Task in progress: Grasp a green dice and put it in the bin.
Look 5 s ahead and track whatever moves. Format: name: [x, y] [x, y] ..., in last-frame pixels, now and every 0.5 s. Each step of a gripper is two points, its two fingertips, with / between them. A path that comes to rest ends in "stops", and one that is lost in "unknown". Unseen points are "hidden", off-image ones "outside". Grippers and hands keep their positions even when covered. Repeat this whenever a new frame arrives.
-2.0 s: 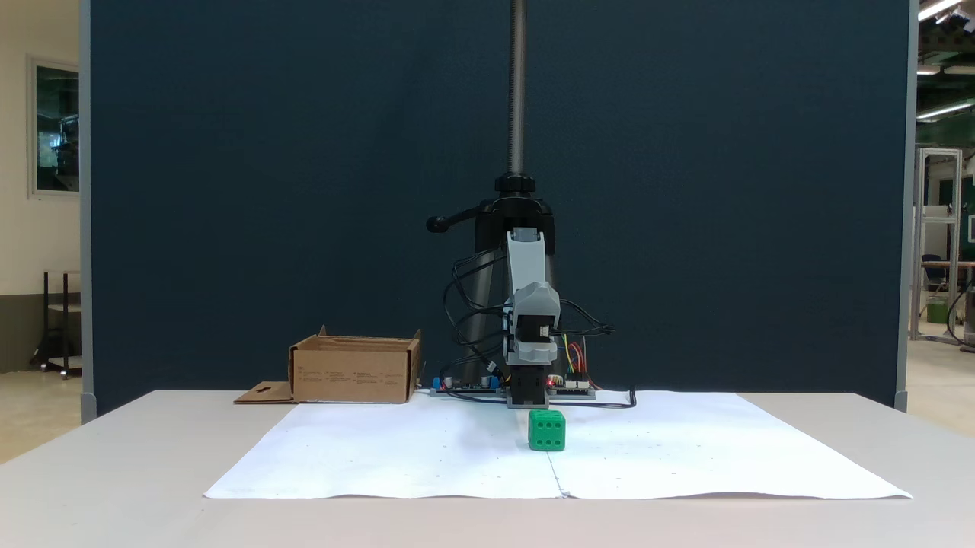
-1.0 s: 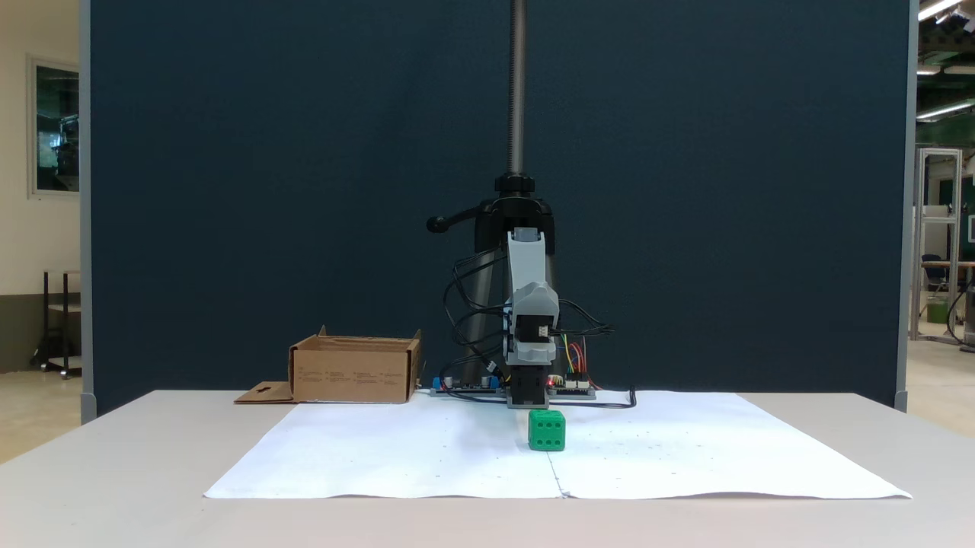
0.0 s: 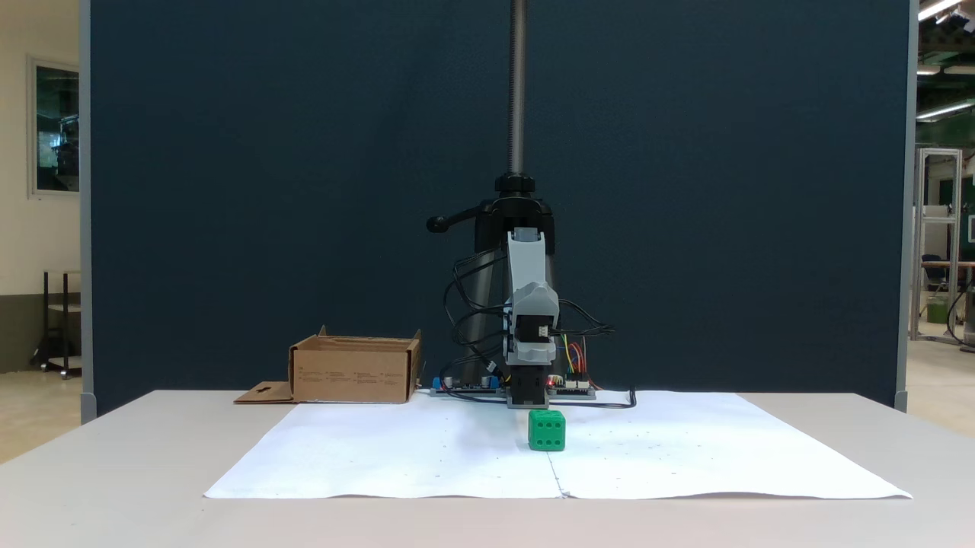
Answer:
gripper: [542, 271]/[545, 321] [542, 271]/[545, 321] [543, 274]/[546, 320] [547, 286]/[548, 332] [553, 291]/[552, 328] [554, 360]/[554, 373] [562, 391]/[561, 396] [564, 418]/[562, 416] [562, 433]/[560, 427] [563, 451]/[561, 443] [559, 455]/[558, 446]

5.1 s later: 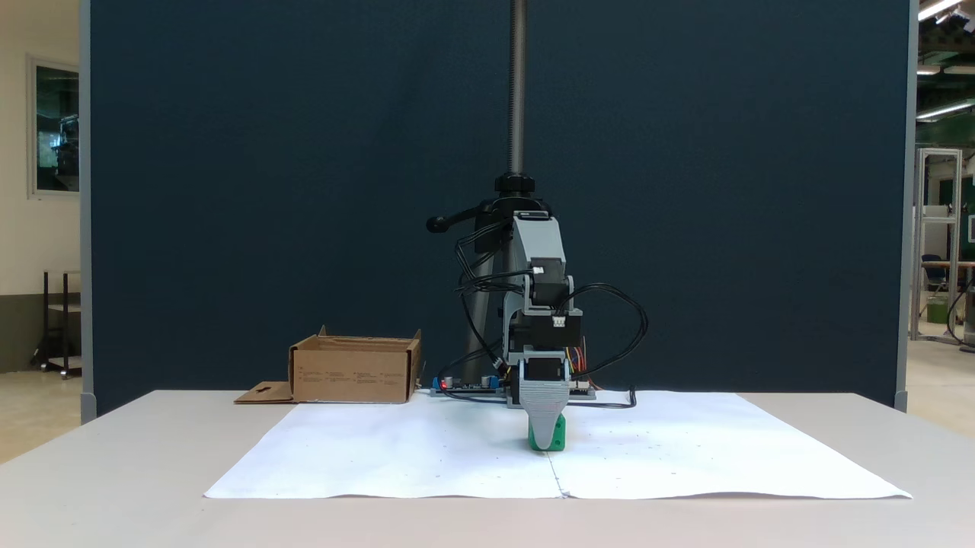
green dice: [547, 431] [547, 431] [527, 419] [439, 360] [366, 304] [356, 297] [360, 321] hidden hidden hidden hidden
gripper: [557, 456]/[556, 447] [554, 459]/[554, 452] [546, 454]/[547, 451] [400, 344]/[417, 360] [327, 282]/[343, 301] [329, 274]/[341, 290] [327, 317]/[343, 330] [318, 311]/[345, 331] [298, 251]/[320, 281] [335, 191]/[356, 236] [518, 263]/[526, 304]

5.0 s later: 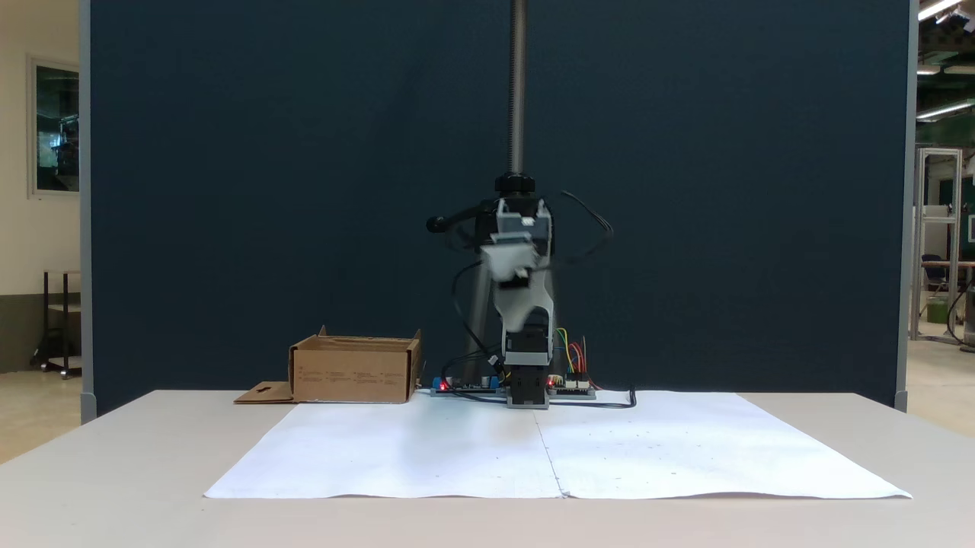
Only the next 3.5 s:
gripper: [508, 258]/[518, 300] [540, 393]/[543, 417] [539, 354]/[543, 396] [538, 307]/[544, 355] [534, 268]/[541, 318] [533, 257]/[540, 305] [527, 257]/[534, 305] [537, 257]/[545, 305]

